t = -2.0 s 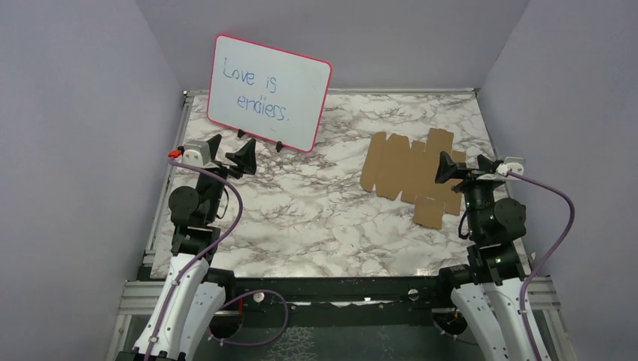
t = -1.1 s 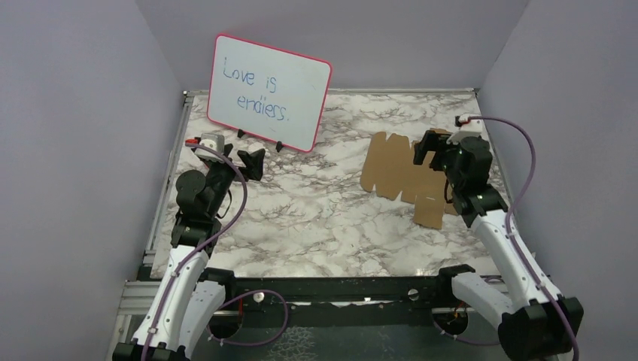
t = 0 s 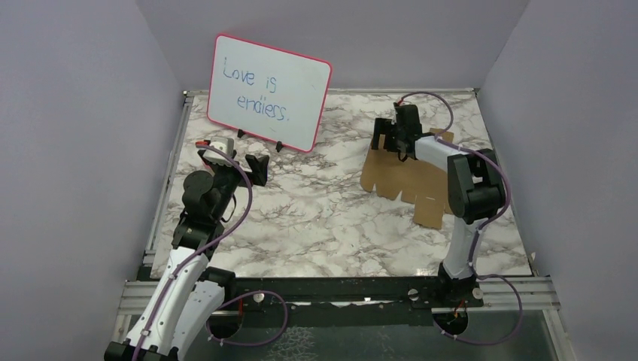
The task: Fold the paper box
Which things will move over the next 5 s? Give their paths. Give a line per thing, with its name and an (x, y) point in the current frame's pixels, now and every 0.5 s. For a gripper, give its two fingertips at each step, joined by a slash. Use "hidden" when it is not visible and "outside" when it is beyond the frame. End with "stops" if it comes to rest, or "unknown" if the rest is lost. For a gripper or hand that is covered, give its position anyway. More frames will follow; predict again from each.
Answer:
brown cardboard box blank: (415, 174) (406, 177) (401, 190) (399, 196) (398, 196) (395, 202) (381, 217) (376, 217) stops
robot's left gripper: (236, 150)/(267, 155) (236, 150)/(266, 155) (238, 152)/(268, 156) (239, 151)/(268, 154) (242, 151)/(271, 155) (247, 151)/(275, 157) (249, 152)/(278, 159) (254, 152)/(281, 158) (286, 172)/(307, 173) (308, 190)/(322, 187) (318, 189)/(320, 188)
robot's right gripper: (372, 144)/(396, 146) (353, 159)/(377, 156) (340, 199)/(362, 189) (356, 154)/(380, 150) (365, 146)/(388, 146) (352, 160)/(375, 157) (318, 200)/(335, 186) (327, 185)/(346, 171) (374, 192)/(400, 191) stops

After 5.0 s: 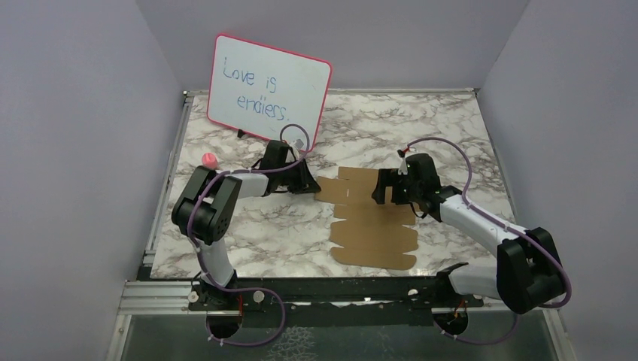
brown cardboard box blank: (372, 215) (363, 217) (350, 218) (341, 218) (341, 218) (338, 220) stops
robot's left gripper: (318, 189)/(320, 188) (312, 188)/(312, 188) (286, 193)/(287, 192) (275, 179)/(288, 176) (288, 175)/(300, 171) (296, 180)/(308, 176) stops
robot's right gripper: (374, 195)/(399, 193) (369, 192)/(393, 191) (360, 183)/(382, 182) (366, 170)/(385, 174) (367, 172)/(381, 178) (367, 174)/(374, 178) (369, 174)/(372, 175) (367, 172)/(374, 175) (362, 172)/(370, 175) (359, 170)/(366, 173) (349, 171)/(356, 171)

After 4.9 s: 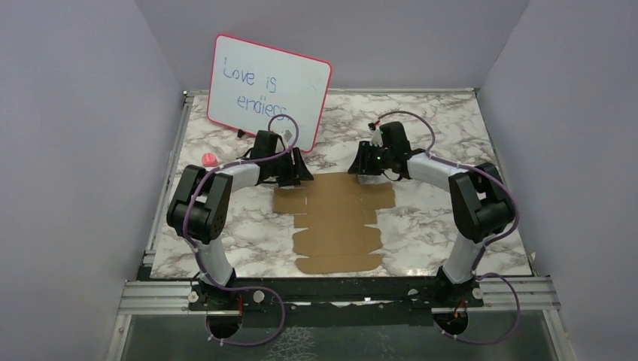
robot's left gripper: (301, 182)/(313, 178) (301, 181)/(313, 178) (302, 181)/(314, 178) (294, 183)/(309, 179) (287, 183)/(302, 177) (295, 182)/(302, 179) (301, 180)/(301, 180) (305, 171)/(305, 171) (305, 173)/(309, 173) (282, 171)/(304, 168) (267, 202)/(288, 196)
robot's right gripper: (349, 172)/(356, 172) (353, 174)/(360, 174) (357, 171)/(357, 171) (359, 173)/(359, 173) (359, 172)/(359, 171) (358, 170)/(359, 170) (358, 170)/(359, 170) (356, 172)/(359, 172) (352, 173)/(358, 173) (355, 170)/(370, 170) (362, 199)/(379, 200)

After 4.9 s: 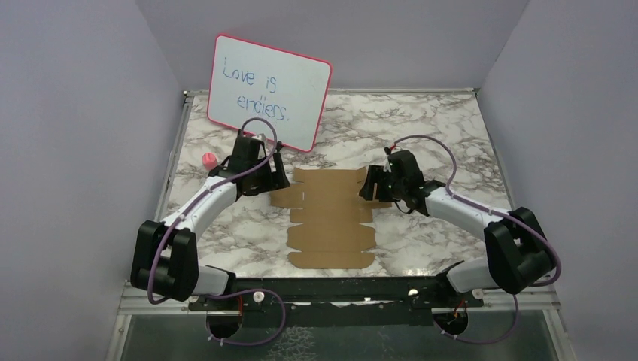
robot's left gripper: (267, 189)/(289, 184) (273, 215)/(292, 208) (281, 216)/(299, 211) (285, 215)/(302, 210) (285, 214)/(302, 210) (288, 213)/(305, 209) (291, 213)/(307, 208) (290, 212)/(308, 207) (285, 209)/(304, 203) (289, 209)/(304, 204) (297, 198)/(310, 194)
robot's right gripper: (361, 193)/(377, 193) (361, 212)/(374, 214) (363, 212)/(364, 213) (361, 205)/(363, 206) (360, 212)/(366, 214) (363, 213)/(366, 213) (358, 202)/(359, 202) stops

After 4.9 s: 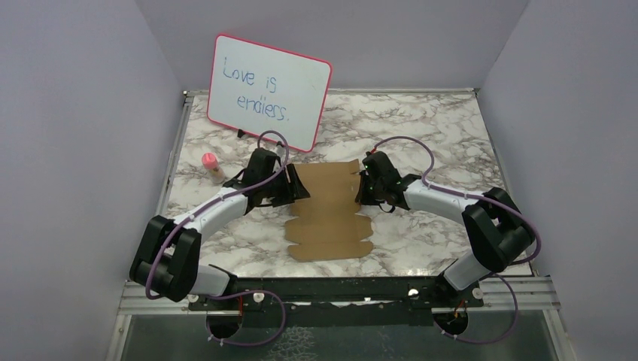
robot's left gripper: (296, 199)/(309, 195) (297, 201)/(315, 196) (282, 211)/(299, 205) (292, 208)/(300, 205) (301, 203)/(308, 201) (287, 197)/(301, 193) (254, 184)/(271, 176) (260, 190)/(276, 182) (273, 190)/(277, 188) (285, 183)/(285, 183) (288, 183)/(289, 183)
robot's right gripper: (357, 200)/(358, 200) (357, 200)/(358, 200) (357, 200)/(358, 200) (356, 200)/(357, 200) (356, 200)/(357, 200) (356, 198)/(362, 198) (387, 173)/(400, 177) (378, 180)/(389, 185) (379, 184)/(380, 184) (382, 181)/(382, 181) (379, 177)/(379, 177)

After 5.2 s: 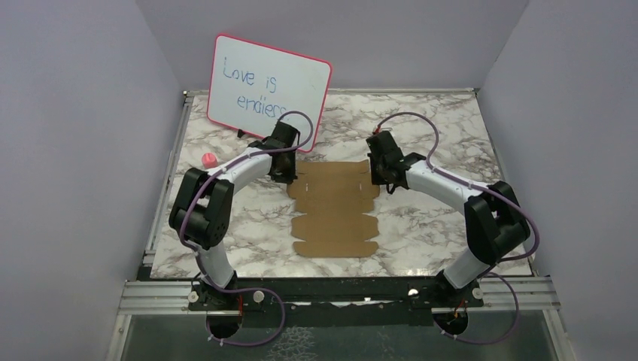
robot's left gripper: (291, 182)/(291, 182) (293, 180)/(294, 180) (295, 176)/(299, 177) (280, 173)/(297, 172) (266, 173)/(285, 169) (271, 179)/(288, 176) (270, 180)/(287, 177) (276, 186)/(287, 184) (282, 187)/(283, 187) (286, 178)/(287, 178) (287, 174)/(287, 174)
robot's right gripper: (377, 178)/(377, 178) (375, 180)/(375, 180) (370, 177)/(373, 177) (361, 170)/(376, 167) (339, 164)/(356, 154) (335, 165)/(346, 154) (333, 169)/(338, 163) (334, 173)/(338, 169) stops

